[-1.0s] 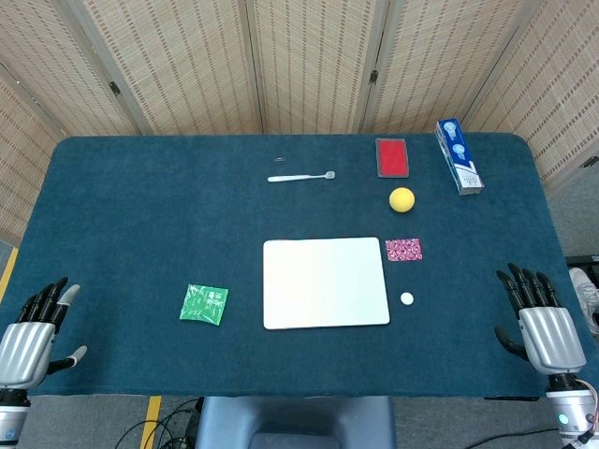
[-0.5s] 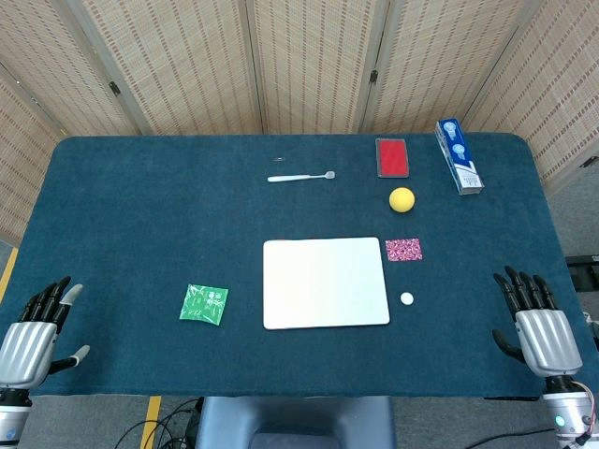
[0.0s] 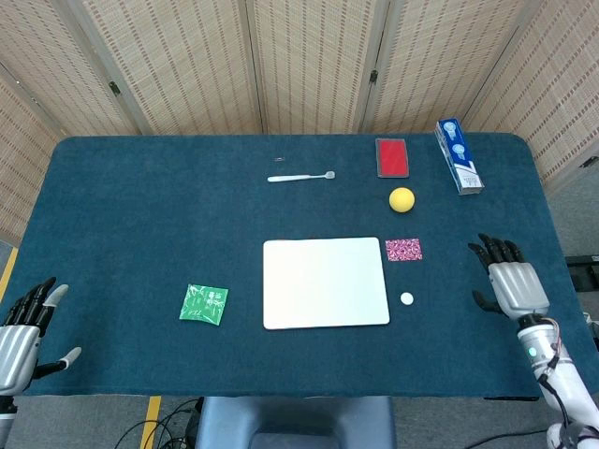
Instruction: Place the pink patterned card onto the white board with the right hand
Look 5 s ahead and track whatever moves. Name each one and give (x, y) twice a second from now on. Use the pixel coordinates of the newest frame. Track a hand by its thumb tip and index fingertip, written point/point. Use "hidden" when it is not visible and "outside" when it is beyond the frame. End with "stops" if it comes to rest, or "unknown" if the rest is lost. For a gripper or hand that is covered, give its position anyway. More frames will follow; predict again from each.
pink patterned card: (403, 250) (403, 250) (403, 250) (403, 250) (403, 250) (403, 250) (394, 248) (361, 266) (352, 268) stops
left robot hand: (80, 349)/(66, 286) (83, 351)/(71, 286) (82, 349)/(72, 285) (82, 350)/(71, 285) (81, 350)/(69, 285) (79, 349)/(67, 285) (82, 350)/(70, 285) (78, 350)/(65, 285) (70, 351)/(52, 285) (74, 352)/(60, 287) (77, 353)/(63, 288)
right robot hand: (474, 292)/(469, 244) (446, 260)/(441, 227) (424, 265)/(416, 231) (414, 266)/(407, 233) (408, 265)/(401, 235) (406, 264)/(401, 237) (397, 263)/(392, 235) (366, 277)/(359, 254) (358, 282)/(343, 237) (405, 306)/(385, 257) (421, 314)/(409, 281)

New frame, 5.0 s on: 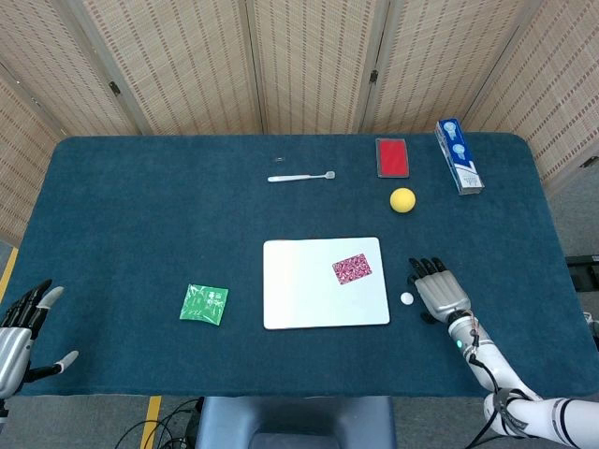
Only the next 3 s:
small white disc: (406, 298) (406, 298) (406, 298) (406, 296) (387, 270) (359, 265) (356, 266)
left robot hand: (77, 353)/(63, 288) (74, 351)/(60, 287) (74, 351)/(60, 287) (73, 351)/(59, 286) (73, 350)/(57, 285) (62, 349)/(42, 285) (60, 350)/(38, 285)
right robot hand: (421, 314)/(409, 281) (410, 310)/(400, 283) (409, 307)/(401, 285) (406, 304)/(398, 283) (387, 280)/(381, 260) (360, 273)/(351, 251) (360, 274)/(342, 232)

